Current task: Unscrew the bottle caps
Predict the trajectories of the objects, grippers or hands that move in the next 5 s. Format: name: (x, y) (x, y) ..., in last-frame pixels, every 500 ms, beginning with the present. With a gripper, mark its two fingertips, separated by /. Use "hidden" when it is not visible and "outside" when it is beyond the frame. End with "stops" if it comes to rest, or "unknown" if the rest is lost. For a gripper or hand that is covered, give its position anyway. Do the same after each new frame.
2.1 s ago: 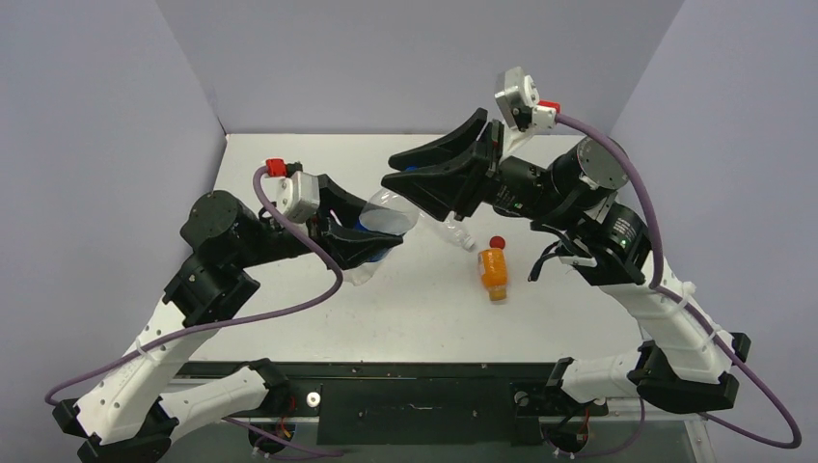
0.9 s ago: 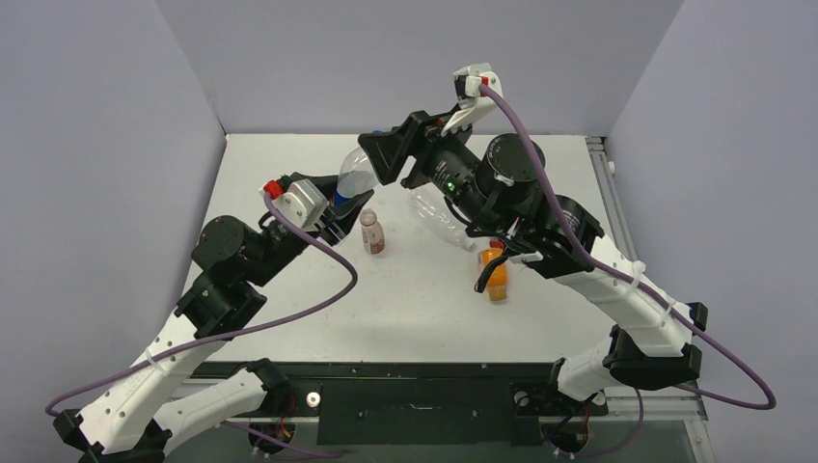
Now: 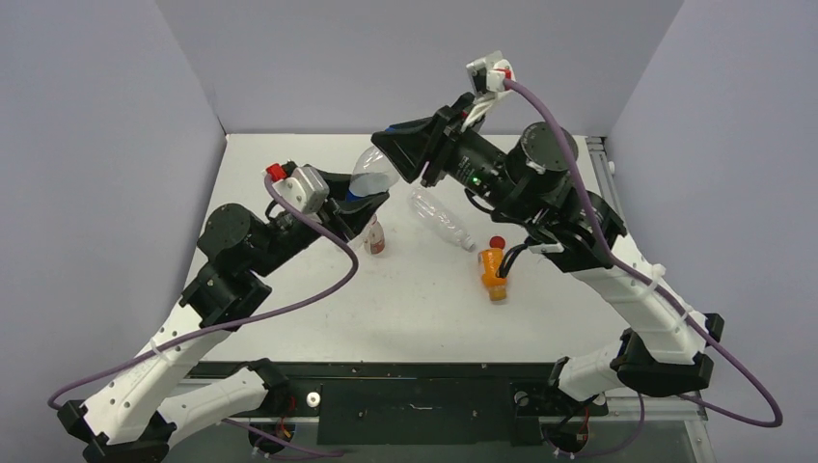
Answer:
blue-labelled water bottle: (364, 191) (373, 239) (371, 213) (362, 195) (358, 188) (362, 196) (371, 225) (375, 233) (367, 208) (359, 189) (360, 188)
blue bottle cap: (392, 136) (401, 193) (399, 163) (392, 146) (387, 138) (391, 145) (400, 176) (405, 186) (398, 161) (391, 142) (390, 140)
robot's left gripper: (378, 180)/(386, 191) (397, 233)/(397, 248) (391, 208)/(395, 222) (374, 180)/(382, 191) (369, 174)/(378, 185) (372, 170)/(381, 180) (393, 202)/(397, 215) (397, 243)/(396, 258) (386, 196)/(392, 208) (373, 173)/(381, 185) (373, 173)/(382, 184)
robot's right gripper: (374, 137)/(382, 132) (385, 203)/(383, 188) (380, 167)/(402, 133) (364, 137)/(394, 126) (364, 136)/(386, 128) (369, 129)/(378, 126) (379, 165)/(383, 155) (385, 220)/(381, 182) (381, 150)/(409, 122) (373, 146)/(382, 141) (374, 145)/(384, 139)

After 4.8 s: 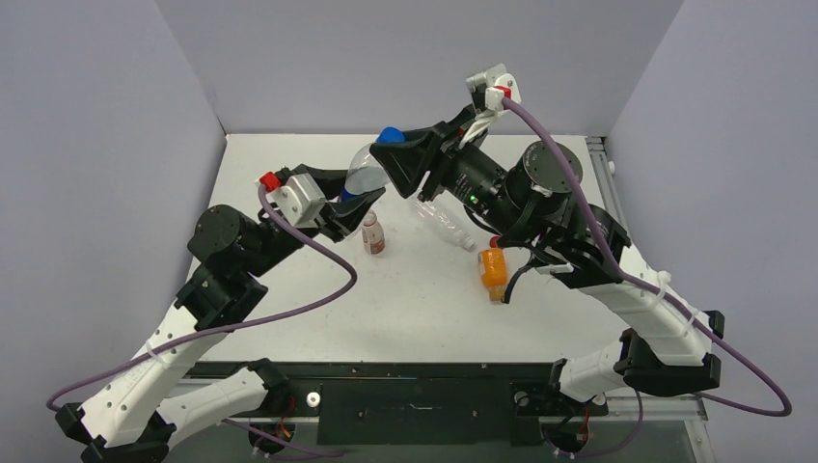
blue-labelled water bottle: (359, 187) (362, 191) (366, 222) (374, 219) (371, 205) (376, 217) (380, 235) (379, 241) (374, 233) stops
blue bottle cap: (390, 139) (390, 142) (391, 175) (406, 174) (401, 156) (407, 169) (429, 176) (450, 170) hidden hidden hidden
robot's left gripper: (373, 173)/(381, 184) (379, 180)/(386, 191) (389, 216)/(391, 231) (392, 209)/(396, 223) (386, 196)/(392, 208) (391, 206)/(395, 219) (400, 233)/(401, 247) (394, 244)/(395, 258) (386, 225)/(390, 237) stops
robot's right gripper: (373, 145)/(386, 138) (374, 152)/(382, 144) (383, 192)/(383, 177) (377, 175)/(401, 135) (376, 152)/(390, 139) (379, 166)/(385, 155) (395, 199)/(394, 186) (472, 125)/(478, 117) (527, 209)/(534, 212) (521, 241)/(527, 245) (513, 249)/(522, 256)

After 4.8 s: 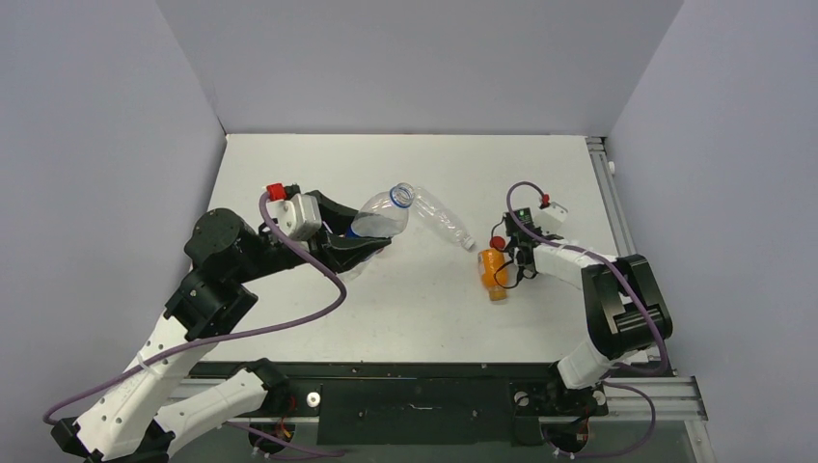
blue-labelled water bottle: (372, 230) (374, 229) (376, 228) (376, 228) (384, 218) (397, 203) (400, 190) (394, 186) (388, 186) stops
robot's left gripper: (386, 223)/(389, 235) (387, 222)/(391, 234) (389, 223)/(392, 234) (391, 224)/(394, 235) (383, 209)/(399, 256) (327, 210)/(358, 252) (324, 219)/(355, 259) (327, 221)/(356, 262) (329, 218)/(358, 260) (331, 215)/(360, 257) (333, 212)/(363, 254)
robot's right gripper: (518, 250)/(524, 254) (504, 242)/(525, 256) (466, 153)/(493, 161) (384, 198)/(401, 172) (381, 186)/(387, 179) (404, 154)/(414, 149) (388, 162)/(397, 159) (380, 155)/(389, 153) (377, 159)/(389, 155) (367, 162)/(394, 153) (395, 137)/(426, 133)

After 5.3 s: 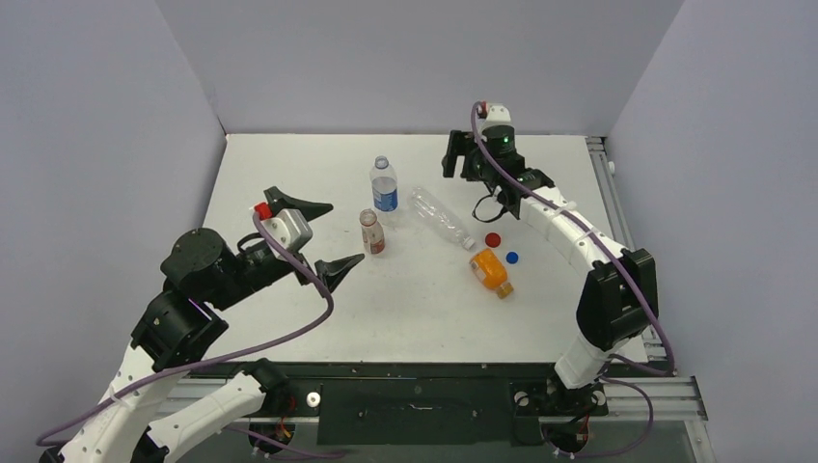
clear unlabelled bottle with white-and-blue cap: (442, 219) (440, 218) (435, 215) (436, 187) (413, 170) (390, 203) (380, 222) (376, 222) (374, 222) (381, 228) (385, 216)
robot's left gripper: (337, 209)/(365, 252) (353, 207)/(376, 254) (356, 210)/(377, 258) (358, 212)/(374, 265) (392, 243)/(388, 277) (403, 239)/(396, 250) (405, 235)/(396, 242) (400, 229)/(396, 235) (379, 204)/(388, 223) (394, 212)/(405, 234) (388, 203)/(400, 220)
robot's right gripper: (442, 161)/(471, 163) (439, 229)/(467, 228) (430, 239)/(456, 237) (437, 223)/(455, 222) (422, 198)/(442, 194) (402, 258)/(421, 249) (403, 282)/(421, 270) (394, 268)/(422, 250) (424, 207)/(458, 189) (397, 176)/(427, 162) (393, 172)/(416, 161)

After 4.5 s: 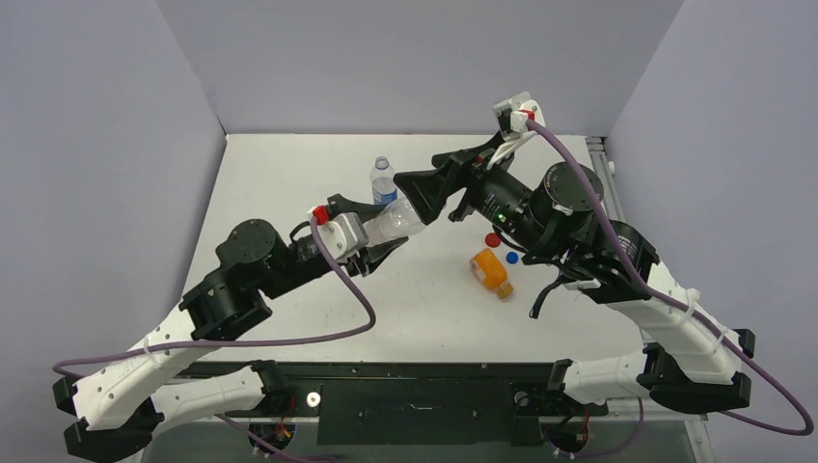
clear unlabelled bottle with white-and-blue cap: (382, 228) (385, 215) (383, 209) (387, 209) (384, 206) (376, 196) (373, 187) (386, 212) (390, 220) (374, 192) (364, 177)
robot's left gripper: (394, 212)/(405, 233) (389, 203)/(400, 220) (388, 201)/(399, 220) (398, 201)/(406, 221) (400, 216)/(405, 240) (381, 182)/(394, 201) (377, 176)/(391, 193) (394, 196)/(402, 218) (402, 221)/(403, 245) (375, 174)/(389, 193) (369, 166)/(384, 184)
robot's right gripper: (396, 176)/(425, 162) (392, 172)/(417, 160) (385, 165)/(395, 161) (380, 167)/(387, 158) (370, 180)/(391, 143) (365, 143)/(401, 128) (388, 137)/(399, 135) (386, 162)/(391, 153) (387, 197)/(396, 154) (370, 151)/(403, 134) (372, 142)/(398, 132)

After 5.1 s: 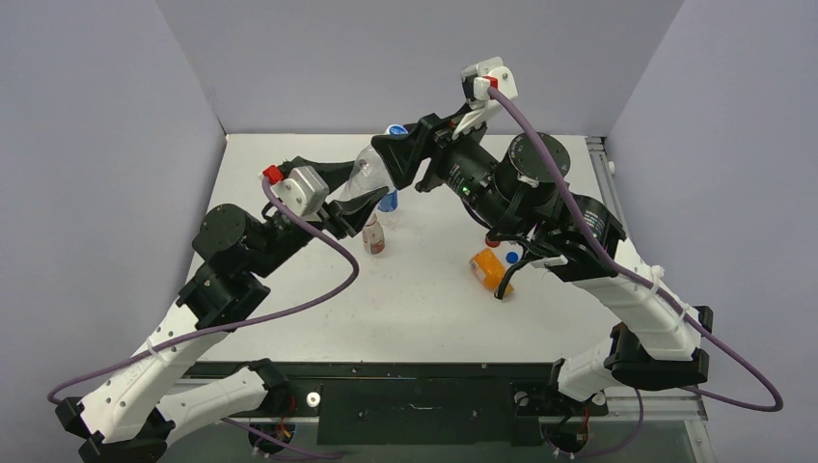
clear unlabelled bottle with white-and-blue cap: (364, 176) (366, 173) (384, 195) (384, 229) (380, 201) (365, 172) (365, 170) (380, 193) (386, 222) (379, 177) (366, 166)
robot's left gripper: (369, 166)/(384, 184) (369, 164)/(385, 181) (390, 183)/(398, 204) (391, 224)/(389, 250) (389, 187)/(398, 208) (369, 157)/(384, 175) (367, 155)/(383, 173) (387, 180)/(396, 201) (398, 217)/(398, 241) (378, 165)/(391, 184) (367, 155)/(383, 172)
robot's right gripper: (375, 137)/(396, 130) (373, 128)/(384, 124) (386, 149)/(391, 138) (391, 225)/(375, 177) (397, 132)/(422, 104) (368, 124)/(386, 118) (371, 122)/(382, 118) (376, 154)/(381, 143) (383, 196)/(383, 146) (386, 116)/(419, 102) (373, 119)/(385, 115)

